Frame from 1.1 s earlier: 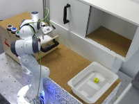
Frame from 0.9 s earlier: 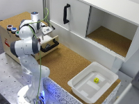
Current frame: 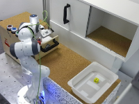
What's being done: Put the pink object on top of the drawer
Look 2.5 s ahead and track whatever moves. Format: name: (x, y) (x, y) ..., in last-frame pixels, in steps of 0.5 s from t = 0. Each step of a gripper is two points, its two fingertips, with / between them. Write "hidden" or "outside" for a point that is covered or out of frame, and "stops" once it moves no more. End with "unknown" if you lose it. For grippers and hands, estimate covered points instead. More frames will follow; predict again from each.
pink object: (39, 42) (39, 42) (39, 42) (41, 40) (43, 35) (43, 33)
gripper: (41, 39)/(35, 42) (42, 39)/(35, 42) (41, 39)/(38, 41) (42, 36)/(40, 38) (44, 32)/(42, 33) (43, 29)/(41, 31)

